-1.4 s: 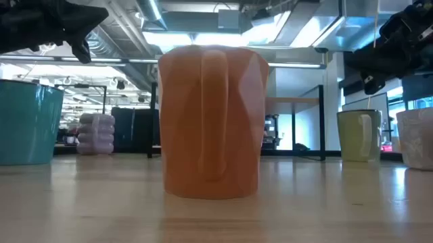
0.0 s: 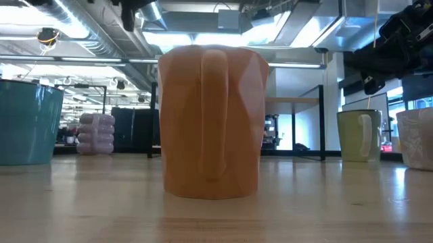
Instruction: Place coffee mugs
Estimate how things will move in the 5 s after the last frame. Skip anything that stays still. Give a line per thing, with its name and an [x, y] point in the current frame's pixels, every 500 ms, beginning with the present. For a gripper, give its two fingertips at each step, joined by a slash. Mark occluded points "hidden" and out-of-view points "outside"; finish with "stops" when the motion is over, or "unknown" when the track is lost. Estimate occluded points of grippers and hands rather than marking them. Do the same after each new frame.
yellow striped mug: hidden hidden hidden hidden hidden hidden hidden hidden [225, 26] [210, 29] [199, 40]
robot's left gripper: outside [190, 42]/[193, 29] [201, 77]/[205, 66] [214, 116]/[218, 110] [220, 122]/[225, 118] [238, 124]/[243, 120] [245, 115]/[245, 115] [256, 64]/[256, 62] outside outside [210, 21]/[211, 21]
robot's right gripper: [347, 63]/[346, 63] [347, 62]/[346, 63] [347, 62]/[347, 63] [347, 62]/[347, 63] [347, 62]/[347, 63] [347, 62]/[347, 63] [347, 62]/[347, 63] [347, 62]/[347, 63] [346, 54]/[346, 55] stops

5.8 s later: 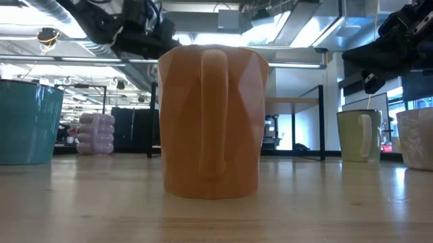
robot's left gripper: [200, 59]/[200, 58] [198, 68]/[198, 67] [196, 71]/[196, 70] [198, 71]/[198, 70] [196, 77]/[197, 74] [189, 77]/[191, 74] [180, 69]/[181, 66] [181, 27]/[181, 20] outside outside outside
robot's right gripper: [345, 56]/[344, 57] [345, 56]/[344, 57] [345, 56]/[344, 57] [345, 56]/[344, 57] [345, 56]/[345, 57] [346, 55]/[346, 56] [347, 55]/[347, 55] [347, 54]/[347, 55] [348, 53]/[347, 53] [350, 52]/[349, 52] [360, 46]/[359, 46]

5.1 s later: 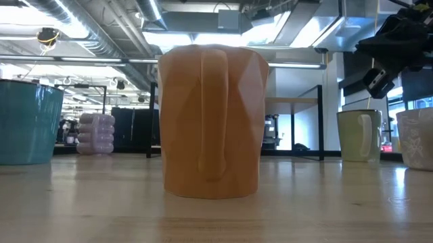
orange faceted mug: [212, 122] [212, 122] [212, 122] [212, 122] [216, 123] [221, 125] [230, 128] [232, 130] [233, 133] [242, 131] [253, 101]
robot's left gripper: outside outside outside [159, 44]/outside [201, 100]/[212, 57] [236, 105]/[258, 75] [248, 109]/[270, 89] [256, 120]/[278, 102] [260, 125]/[277, 115] [268, 121]/[271, 120] [287, 56]/[289, 54]
robot's right gripper: [360, 45]/[360, 46] [362, 46]/[362, 47] [365, 44]/[364, 45] [365, 46]/[364, 46] [365, 51]/[364, 52] [365, 53]/[365, 54] [365, 53]/[365, 54] [365, 53]/[365, 54] [363, 54]/[362, 55] [363, 54]/[362, 55] [363, 59]/[363, 60]

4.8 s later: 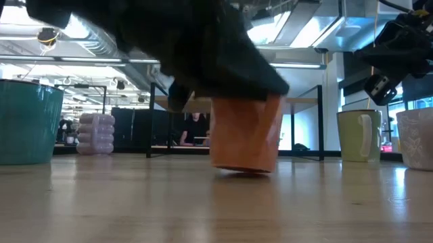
orange faceted mug: [247, 130] [257, 64] [248, 28] [260, 64] [282, 120] [281, 132] [273, 135] stops
robot's left gripper: [285, 90]/[287, 88] [280, 10]/[281, 7] outside [271, 39]/[272, 37] [303, 97]/[304, 96] [300, 114]/[302, 113] [292, 126]/[296, 124] [255, 98]/[259, 90] [181, 20]/[178, 7] outside outside
robot's right gripper: [363, 57]/[362, 58] [363, 58]/[362, 59] [353, 19]/[352, 19] [336, 42]/[336, 43] [337, 70]/[336, 71] [339, 75]/[338, 76] [340, 75]/[339, 75] [347, 71]/[346, 72] [318, 50]/[317, 50] [304, 65]/[307, 71] [288, 88]/[308, 106]

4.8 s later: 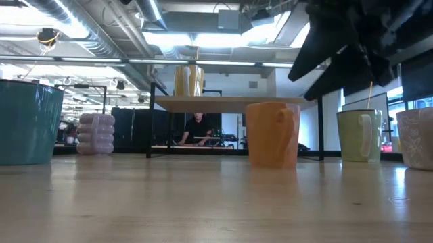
orange faceted mug: [273, 135] [273, 135] [272, 135] [266, 124] [255, 96] [245, 69] [234, 63] [226, 77] [221, 82] [216, 85] [213, 86]
robot's right gripper: [290, 82]/[306, 98] [279, 112]/[298, 121] [278, 123]/[292, 127] [281, 129]/[283, 129] [269, 94]/[271, 94] [251, 31]/[252, 32] [239, 52]/[241, 52] [229, 68]/[230, 69] [227, 76]/[228, 76] [220, 79]/[221, 79] [216, 81]/[218, 81]

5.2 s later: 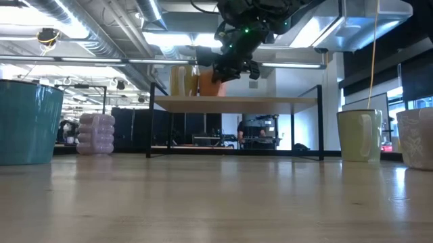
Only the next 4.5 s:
robot's right gripper: [215, 80]/[219, 81] [212, 79]/[219, 81] [215, 68]/[225, 71] [219, 30]/[229, 36] [279, 11]/[288, 21] [387, 37]/[404, 42] [422, 88]/outside [411, 118]/outside [395, 128]/[417, 129] [401, 129]/[409, 129]

